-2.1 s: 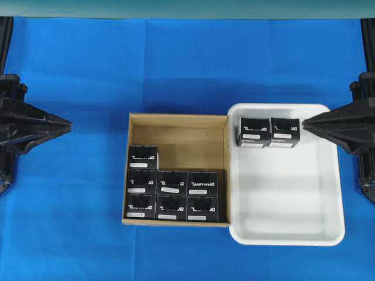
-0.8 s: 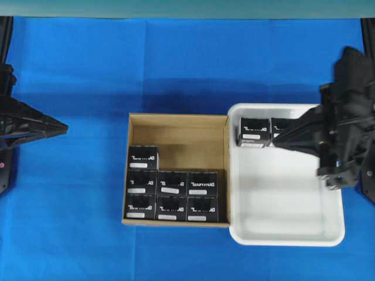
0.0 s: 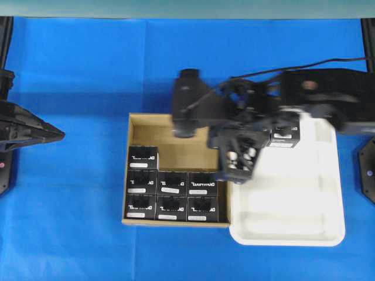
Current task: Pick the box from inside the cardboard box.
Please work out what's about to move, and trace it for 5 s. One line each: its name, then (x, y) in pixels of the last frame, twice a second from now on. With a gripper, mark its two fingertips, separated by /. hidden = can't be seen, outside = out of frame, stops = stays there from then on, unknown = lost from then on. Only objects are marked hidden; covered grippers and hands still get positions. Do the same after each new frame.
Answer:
small black box with white label: (144, 158) (144, 158) (144, 158) (144, 158) (144, 158) (144, 158) (144, 158) (144, 158) (144, 158) (144, 152) (145, 150)
right gripper: (232, 159)/(232, 130) (191, 164)/(191, 129) (176, 165)/(176, 130) (169, 167)/(169, 132) (155, 168)/(155, 134) (151, 169)/(151, 135) (146, 168)/(146, 134) (144, 169)/(144, 135) (144, 170)/(144, 136) (144, 162)/(144, 128) (144, 161)/(144, 128)

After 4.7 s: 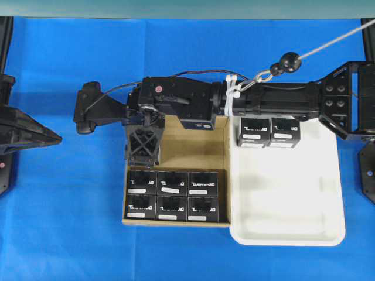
small black box with white label: (145, 150) (145, 150) (145, 150) (146, 153) (146, 153) (157, 139) (205, 132) (251, 149) (267, 166) (263, 165) (259, 164)
right gripper: (145, 160)/(145, 127) (144, 162)/(144, 128) (144, 163)/(144, 131) (148, 166)/(148, 140) (147, 165)/(147, 140) (157, 151)/(158, 127) (206, 144)/(206, 121) (252, 161)/(252, 138) (269, 178)/(269, 154) (264, 177)/(264, 153) (260, 176)/(260, 152)

